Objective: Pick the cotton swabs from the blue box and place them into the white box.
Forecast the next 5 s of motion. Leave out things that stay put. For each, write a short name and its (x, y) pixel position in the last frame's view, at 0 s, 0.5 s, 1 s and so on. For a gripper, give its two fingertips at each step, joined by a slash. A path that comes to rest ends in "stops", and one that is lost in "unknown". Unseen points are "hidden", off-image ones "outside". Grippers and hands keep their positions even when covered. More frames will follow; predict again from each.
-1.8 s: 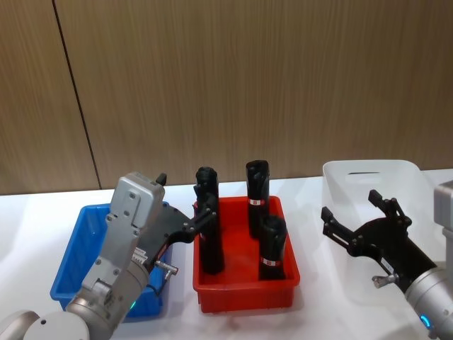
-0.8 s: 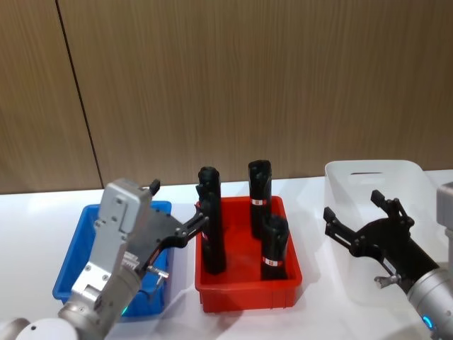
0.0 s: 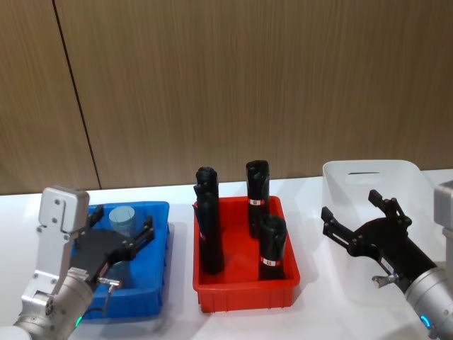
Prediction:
cotton swab jar with blue lid: (117, 268) (117, 268) (117, 268) (117, 268) (117, 268) (117, 267) (116, 267) (117, 262) (124, 240) (142, 219) (166, 212)
robot's left gripper: (101, 214)/(147, 224) (85, 234)/(130, 241) (78, 246)/(123, 251) (85, 251)/(128, 254) (92, 255)/(133, 257) (94, 259)/(134, 261) (100, 264)/(130, 265) (102, 261)/(129, 262) (107, 234)/(135, 238) (125, 207)/(152, 216) (151, 200)/(176, 213)

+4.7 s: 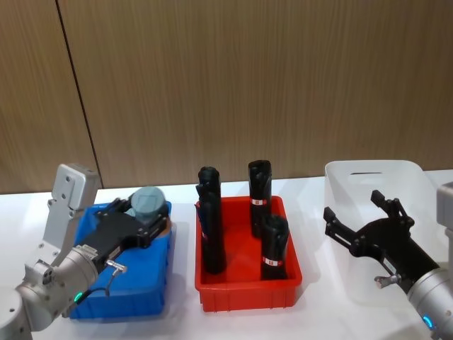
cotton swab jar with blue lid: (151, 212) (176, 212) (201, 226) (213, 242) (214, 246) stops
robot's left gripper: (135, 202)/(161, 213) (163, 200)/(186, 216) (190, 210)/(209, 232) (203, 223)/(219, 249) (205, 227)/(220, 254) stops
robot's right gripper: (325, 209)/(371, 193) (325, 209)/(371, 193) (325, 209)/(371, 193) (325, 209)/(371, 193) (323, 210)/(368, 193) (314, 224)/(355, 201) (297, 246)/(331, 215) (273, 257)/(303, 222) (251, 270)/(278, 231) (237, 282)/(262, 240) (233, 286)/(257, 242)

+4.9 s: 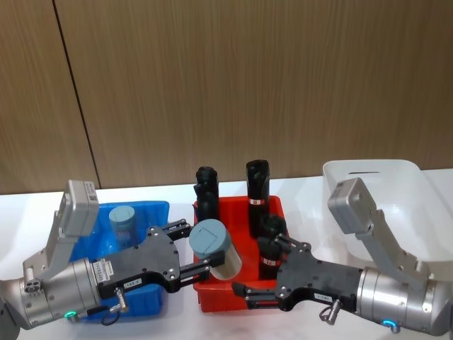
robot's right gripper: (234, 285)/(258, 242) (232, 287)/(256, 243) (231, 287)/(255, 244) (231, 287)/(255, 244) (231, 287)/(255, 244) (232, 285)/(256, 242) (242, 261)/(270, 223) (244, 277)/(268, 236) (237, 291)/(259, 246) (220, 291)/(242, 244) (206, 285)/(227, 238)

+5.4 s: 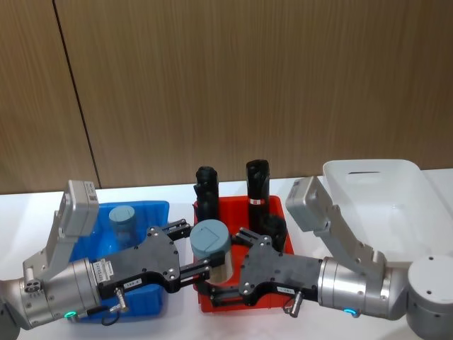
cotton swab jar with blue lid: (212, 251) (212, 251) (214, 251) (213, 251) (211, 251) (211, 251) (211, 253) (210, 258) (211, 262) (234, 253) (265, 239)
robot's right gripper: (197, 284)/(219, 237) (195, 278)/(218, 233) (195, 278)/(218, 233) (195, 279)/(217, 236) (197, 269)/(214, 238) (199, 266)/(214, 237) (197, 268)/(213, 239) (196, 273)/(212, 243) (201, 276)/(216, 247) (221, 267)/(237, 241) (256, 246)/(273, 223)

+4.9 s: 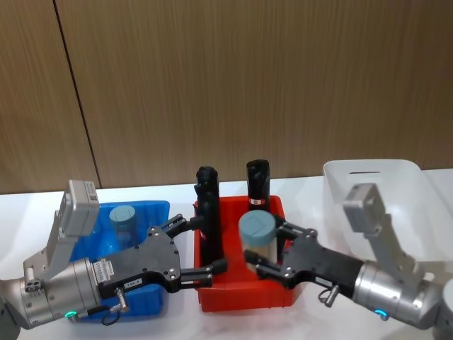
cotton swab jar with blue lid: (259, 242) (290, 231) (320, 221) (351, 210) (364, 235) (377, 260) (371, 266) stops
robot's left gripper: (202, 223)/(224, 264) (202, 223)/(224, 264) (202, 223)/(224, 264) (202, 223)/(224, 264) (202, 223)/(224, 264) (202, 223)/(224, 264) (202, 223)/(224, 264) (202, 218)/(227, 257) (199, 209)/(230, 244) (192, 201)/(228, 232) (183, 193)/(223, 219)
robot's right gripper: (248, 251)/(265, 226) (288, 232)/(307, 210) (317, 228)/(336, 209) (340, 217)/(359, 201) (358, 210)/(378, 196) (361, 218)/(392, 199) (363, 220)/(394, 201) (352, 221)/(384, 202) (334, 220)/(370, 201) (325, 215)/(366, 197) (326, 209)/(371, 193)

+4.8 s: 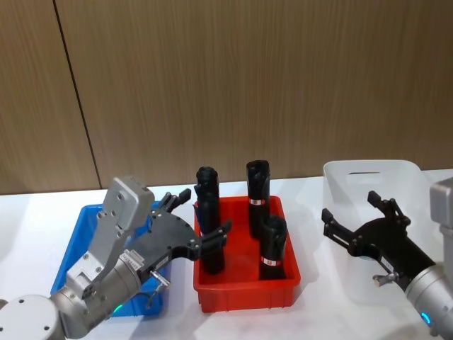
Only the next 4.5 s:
robot's left gripper: (187, 196)/(226, 224) (176, 187)/(218, 212) (164, 181)/(210, 203) stops
robot's right gripper: (325, 211)/(369, 194) (326, 209)/(371, 193) (325, 209)/(371, 193) (325, 209)/(371, 193) (318, 215)/(361, 197) (299, 228)/(337, 207) (275, 232)/(307, 210) (261, 240)/(291, 217) (254, 245)/(282, 222) (249, 246)/(277, 223)

